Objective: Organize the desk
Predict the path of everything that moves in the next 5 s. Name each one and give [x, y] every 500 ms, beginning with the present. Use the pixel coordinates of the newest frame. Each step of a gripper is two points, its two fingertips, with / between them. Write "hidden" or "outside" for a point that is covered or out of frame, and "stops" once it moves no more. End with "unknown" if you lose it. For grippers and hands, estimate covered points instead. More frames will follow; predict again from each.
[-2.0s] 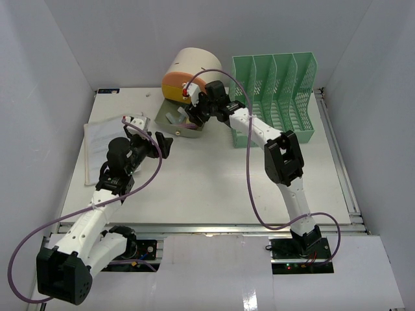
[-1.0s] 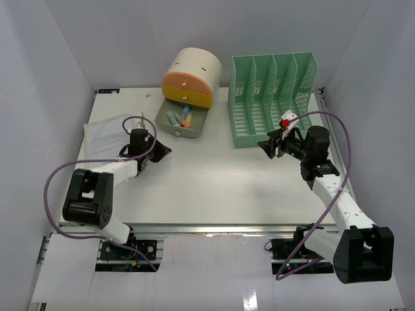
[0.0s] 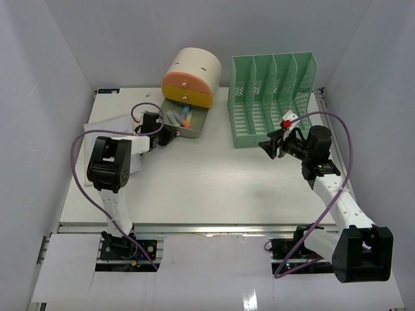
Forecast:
grey bottom drawer: [182, 119] [186, 110] [191, 101] [193, 98] stops
robot's left gripper: [174, 136]/[175, 136] [176, 125]/[177, 123] [179, 116]/[184, 110] [179, 113]/[189, 104] [175, 114]/[187, 108] [133, 117]/[154, 113] [127, 137]/[142, 138] [126, 136]/[138, 137] [128, 136]/[137, 137] [125, 136]/[135, 136] [126, 139]/[131, 139]
robot's right gripper: [259, 143]/[267, 134] [258, 144]/[267, 136] [259, 144]/[267, 135] [259, 143]/[267, 135] [257, 147]/[269, 134] [253, 155]/[263, 138] [253, 161]/[261, 144] stops

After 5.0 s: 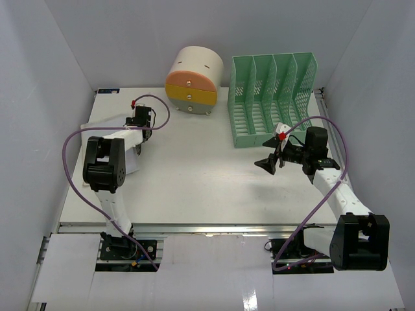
translucent document pouch: [110, 148] [106, 148] [132, 145] [158, 142] [181, 139] [185, 125] [187, 114] [190, 113] [196, 112] [217, 103] [242, 93]
robot's left gripper: [126, 139]/[132, 139] [129, 141]/[129, 141] [145, 125]/[145, 125] [168, 135]/[168, 135] [176, 134]/[176, 134] [178, 115]/[178, 115] [182, 108]/[182, 108] [183, 105]/[183, 105] [181, 103]/[181, 103] [179, 111]/[179, 111] [170, 114]/[182, 115]
robot's right gripper: [254, 162]/[262, 145] [254, 163]/[262, 145] [250, 162]/[257, 145] [235, 165]/[240, 149] [231, 151]/[238, 140] [226, 144]/[227, 144] [213, 118]/[212, 121] [205, 117]/[204, 119] [210, 116]/[206, 115] [217, 129]/[216, 128] [224, 121]/[224, 119]

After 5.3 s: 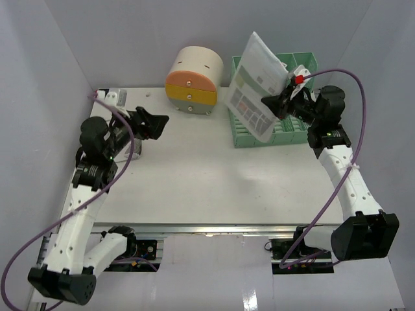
translucent document pouch: [257, 87] [286, 78] [299, 74] [299, 81] [306, 87] [302, 86] [291, 82] [286, 85] [282, 88] stops
robot's left gripper: [150, 113]/[169, 116] [141, 153]/[161, 156] [139, 152]/[159, 155] [139, 152]/[159, 155] [139, 152]/[159, 155] [139, 152]/[159, 155] [139, 152]/[159, 155] [139, 152]/[159, 155] [141, 155]/[162, 158] [132, 146]/[150, 144] [129, 136]/[142, 136]
robot's right gripper: [261, 98]/[262, 97] [301, 85]/[302, 85] [306, 81]/[307, 80] [309, 90]/[310, 90] [314, 92]/[315, 92] [307, 94]/[308, 94] [290, 89]/[291, 88] [288, 90]/[290, 90] [282, 96]/[304, 90] [268, 128]/[284, 113] [258, 155]/[268, 137]

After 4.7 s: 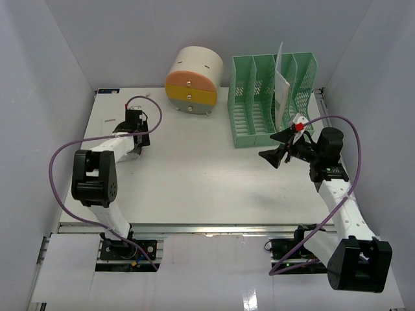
white paper booklet: [121, 137] [120, 138] [123, 143] [152, 160] [167, 171] [171, 173] [171, 174] [175, 175] [190, 166] [193, 171] [193, 171]
robot's left gripper: [130, 143]/[143, 142] [131, 136]/[140, 136] [140, 142]/[140, 142] [160, 155]/[160, 155] [173, 166]/[173, 166] [176, 167]/[176, 167] [177, 168]/[177, 168] [172, 170]/[181, 166] [159, 161]/[173, 160] [179, 161]/[185, 166] [186, 167]/[186, 167]
robot's right gripper: [259, 151]/[270, 136] [258, 156]/[267, 138] [257, 158]/[265, 141] [230, 167]/[238, 154] [195, 148]/[205, 146] [177, 154]/[188, 156] [176, 154]/[186, 155] [176, 159]/[176, 159] [196, 145]/[196, 145] [203, 156]/[203, 156] [202, 158]/[201, 155]

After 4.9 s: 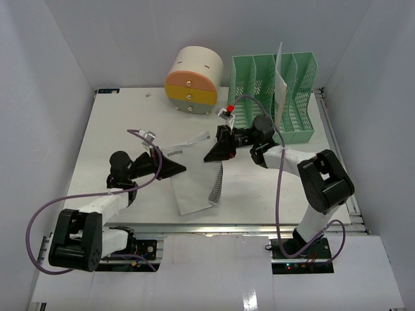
white paper booklet: [194, 174] [188, 164] [190, 169] [189, 169] [208, 149] [249, 107] [275, 88] [272, 93] [269, 95] [267, 102] [268, 101]
robot's left gripper: [186, 168]/[186, 168] [179, 162]/[179, 162] [181, 168]/[181, 168] [183, 166]/[183, 166] [179, 150]/[186, 164] [160, 150]/[176, 167] [157, 150]/[174, 166] [158, 150]/[175, 166] [158, 150]/[175, 166] [155, 149]/[173, 163] [155, 154]/[174, 160]
robot's right gripper: [203, 159]/[202, 158] [206, 158]/[209, 138] [208, 159]/[209, 137] [204, 162]/[203, 156] [210, 153]/[210, 153] [263, 95]/[264, 95] [293, 88]/[293, 88] [283, 91]/[284, 90] [275, 91]/[276, 91] [265, 93]/[288, 86] [264, 154]/[283, 144]

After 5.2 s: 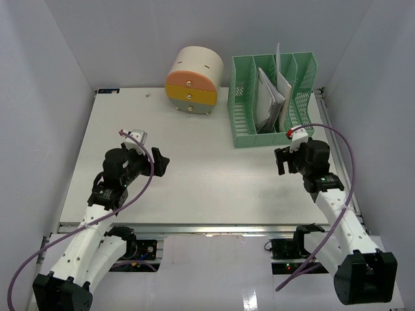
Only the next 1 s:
robot's right gripper: [276, 161]/[296, 154] [285, 156]/[307, 153] [285, 157]/[307, 155]

